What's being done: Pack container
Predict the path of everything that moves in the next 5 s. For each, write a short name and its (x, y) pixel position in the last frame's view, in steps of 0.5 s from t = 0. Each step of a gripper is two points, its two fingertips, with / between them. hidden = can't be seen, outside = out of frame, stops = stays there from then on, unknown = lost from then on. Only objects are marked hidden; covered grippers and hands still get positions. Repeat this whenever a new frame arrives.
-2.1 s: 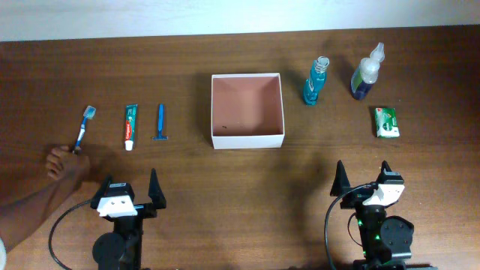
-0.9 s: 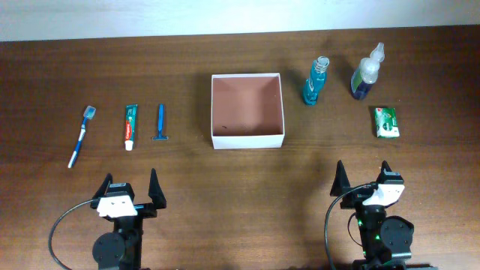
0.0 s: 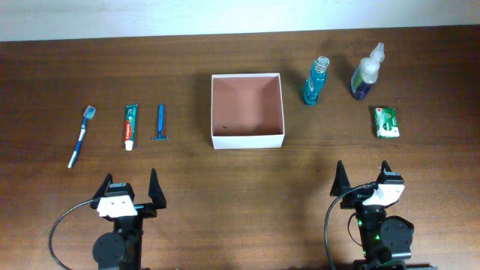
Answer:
robot's right gripper: (341, 162)/(379, 163) (341, 162)/(379, 163) (341, 162)/(379, 163) (341, 162)/(379, 163) (328, 163)/(364, 156) (336, 138)/(379, 124) (324, 75)/(363, 71) (309, 59)/(346, 56) (303, 60)/(337, 60) (302, 73)/(334, 73) (306, 75)/(328, 75)

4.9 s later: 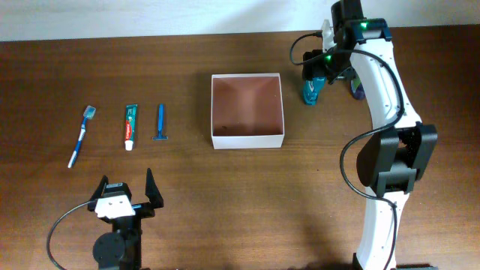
teal mouthwash bottle: (315, 82) (315, 82) (315, 82) (304, 80) (293, 79) (281, 79) (268, 83) (268, 91) (270, 94) stops
robot's right gripper: (304, 76)/(330, 77) (307, 71)/(329, 71) (313, 69)/(325, 69) (316, 69)/(322, 69) (310, 58)/(316, 58) (278, 65)/(284, 64) (269, 71)/(275, 70) (266, 80)/(272, 80) stops

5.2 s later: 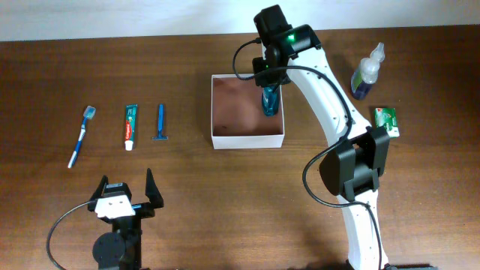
robot's right gripper: (265, 80)/(274, 78) (267, 79)/(278, 78) (265, 75)/(280, 73) (296, 33)/(320, 32) (384, 31)/(412, 37) (373, 43)/(398, 51) (367, 53)/(390, 61) (364, 52)/(385, 60) (365, 49)/(385, 56) (361, 54)/(380, 61) (364, 55)/(379, 60)

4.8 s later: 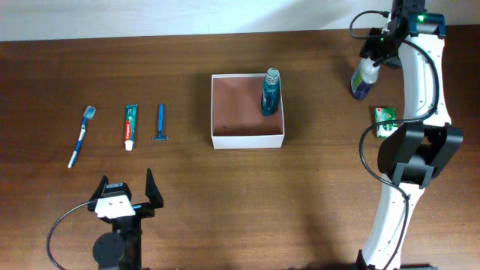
clear pump bottle with blue liquid: (366, 74) (366, 74) (366, 74) (368, 72) (364, 65) (335, 61) (313, 68) (297, 98) (281, 105) (275, 104) (270, 104)
robot's right gripper: (363, 55)/(379, 61) (366, 56)/(378, 60) (369, 57)/(376, 59) (373, 52)/(379, 54) (375, 44)/(382, 46) (336, 36)/(342, 38) (312, 38)/(320, 39) (292, 76)/(299, 77) (279, 81)/(286, 82) (274, 75)/(280, 77) (265, 76)/(272, 77)

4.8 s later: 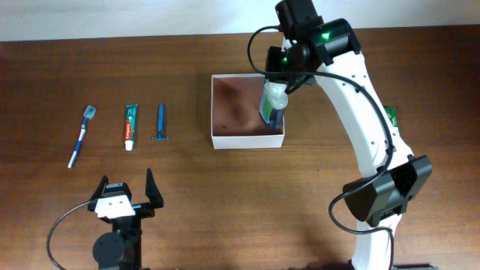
clear pump bottle with blue liquid: (274, 102) (265, 108) (268, 112) (271, 115) stops
robot's right gripper: (272, 75)/(279, 76) (260, 84)/(267, 84) (262, 91)/(268, 91) (262, 100)/(270, 98) (263, 101)/(275, 99) (275, 93)/(292, 92) (286, 59)/(315, 58) (383, 72)/(425, 81) (391, 100)/(428, 111) (384, 108)/(419, 109) (373, 127)/(406, 126)

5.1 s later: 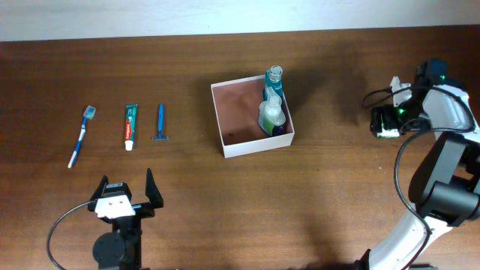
robot's right gripper: (372, 129)/(405, 128) (371, 125)/(403, 124) (369, 126)/(401, 126) (367, 128)/(398, 128) (373, 128)/(392, 128) (378, 122)/(393, 123) (382, 75)/(396, 76) (375, 92)/(398, 95) (384, 119)/(407, 125) (382, 121)/(404, 127) (382, 123)/(400, 129)

